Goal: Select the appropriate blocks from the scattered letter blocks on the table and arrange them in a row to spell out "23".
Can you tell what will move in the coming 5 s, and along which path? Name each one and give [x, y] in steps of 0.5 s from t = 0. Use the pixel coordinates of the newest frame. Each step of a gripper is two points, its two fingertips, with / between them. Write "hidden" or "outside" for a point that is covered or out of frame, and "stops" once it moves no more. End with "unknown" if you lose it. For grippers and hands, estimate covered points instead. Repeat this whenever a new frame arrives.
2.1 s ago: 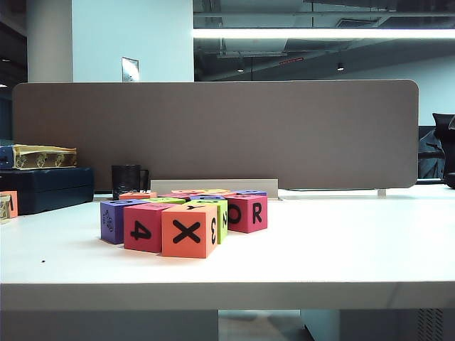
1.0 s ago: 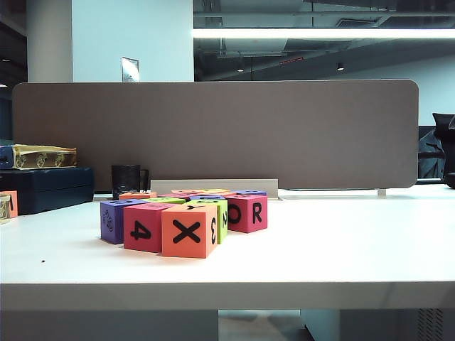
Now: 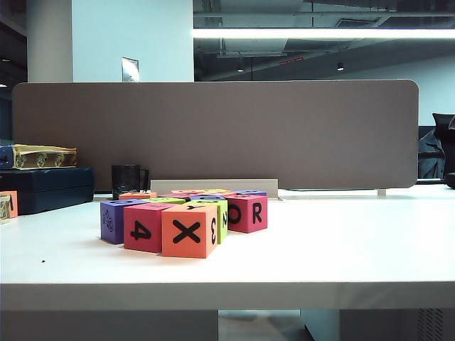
robot's left gripper: outside outside outside outside outside [12, 38]/[13, 38] [88, 92]/[89, 92] [124, 140]/[146, 133] [119, 174]/[148, 169] [122, 193]/[154, 187] [121, 203]/[151, 199]

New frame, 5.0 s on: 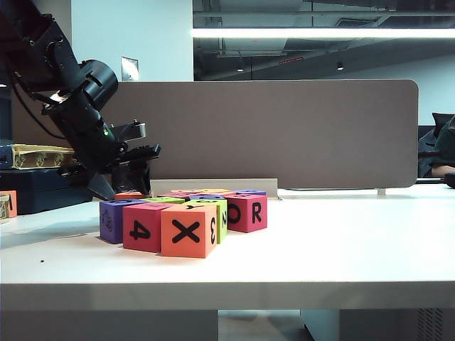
orange block with 1 and F: [134, 209] [145, 188] [185, 129] [265, 201] [286, 220] [289, 227] [289, 229] [289, 229] [284, 220] [275, 206] [267, 185]
robot's left gripper: [121, 203]/[151, 199] [134, 191]/[154, 186] [170, 117]/[189, 104] [256, 181]/[279, 175] [270, 202]/[293, 202] [276, 219]/[313, 216] [275, 172]/[291, 180] [295, 183]/[280, 209] [302, 219]/[290, 241] [267, 201]/[288, 210] [242, 192]/[283, 184]

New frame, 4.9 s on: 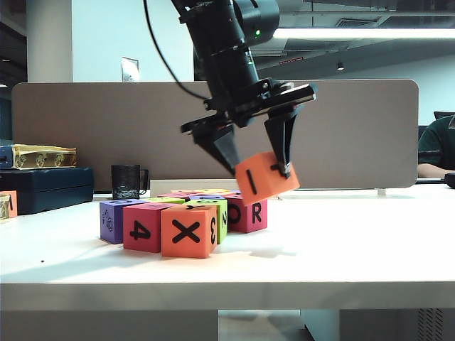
orange block with 1 and F: [267, 178] [267, 202] [274, 212] [275, 214] [272, 227] stops
green block with W and 0: [205, 222] [205, 222] [205, 222] [205, 222] [205, 222] [205, 222] [205, 222] [206, 222] [207, 222] [207, 211] [272, 157]
robot's left gripper: [246, 185]/[285, 178] [242, 209]/[285, 200] [251, 220]/[296, 209] [252, 222]/[296, 212] [249, 237]/[300, 228] [249, 223]/[313, 211] [203, 158]/[256, 157] [182, 177]/[237, 176] [189, 214]/[230, 216] [193, 208]/[223, 209] [251, 128]/[282, 118]

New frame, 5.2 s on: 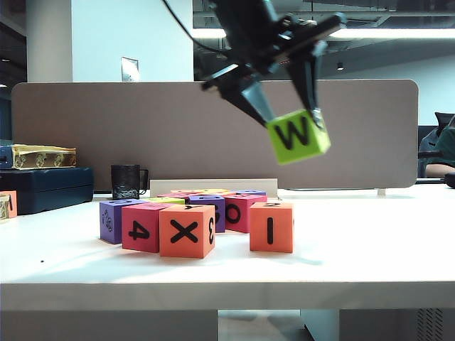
orange block with 1 and F: [272, 227] [272, 227] [265, 227] [259, 226] stops
green block with W and 0: [298, 136] [326, 196] [321, 220] [311, 225] [310, 226] [310, 227] [309, 228] [309, 228] [309, 228] [309, 228] [315, 205]
robot's left gripper: [283, 135]/[317, 125] [322, 197]/[357, 195] [311, 212]/[344, 214] [297, 216]/[332, 220] [296, 214]/[343, 220] [300, 194]/[344, 199] [286, 176]/[304, 202] [317, 179]/[317, 207] [323, 191]/[323, 217] [322, 212]/[321, 230] [322, 207]/[327, 225]

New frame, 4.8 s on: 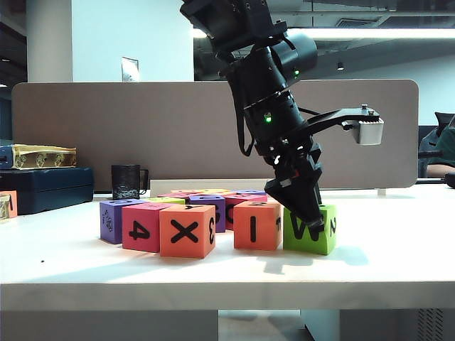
green block with W and 0: [310, 229] [321, 177] [319, 182] [322, 209] [323, 218] [312, 227] [309, 229] [304, 229] stops
robot's left gripper: [323, 212]/[323, 229] [320, 156]/[340, 172] [304, 172]/[339, 173] [304, 198]/[343, 193] [303, 211]/[343, 208] [293, 209]/[360, 206] [296, 206]/[362, 204] [291, 203]/[355, 210] [284, 194]/[340, 212] [353, 178]/[365, 180] [365, 206]/[368, 207]

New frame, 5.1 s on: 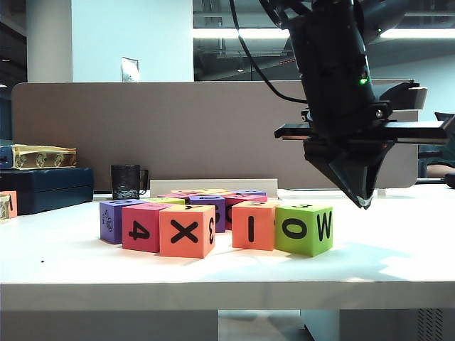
orange block with 1 and F: [255, 225] [255, 225] [255, 225] [255, 225] [248, 225] [240, 224] stops
green block with W and 0: [304, 229] [304, 229] [303, 229] [302, 229] [290, 228] [281, 227] stops
orange block with X and 3: [187, 231] [187, 231] [187, 231] [187, 231] [187, 231] [187, 231] [187, 231] [187, 231] [187, 231] [187, 231] [187, 221]
purple block with picture and 9: [124, 222] [124, 222] [124, 222] [124, 222] [124, 222] [124, 222] [124, 222] [124, 222] [124, 222] [124, 222] [109, 220]
lime green block: [163, 217] [163, 217] [163, 217] [163, 217] [163, 217] [163, 217] [163, 217] [163, 217] [163, 217] [163, 217] [152, 214]
robot's left gripper: [364, 205]/[368, 206] [342, 202]/[345, 203] [363, 197]/[366, 197] [345, 208]/[346, 208] [322, 212]/[323, 212] [326, 177]/[327, 177] [240, 138]/[241, 138] [197, 190]/[198, 190] [189, 227]/[190, 227] [189, 227]/[189, 227] [189, 237]/[189, 237]

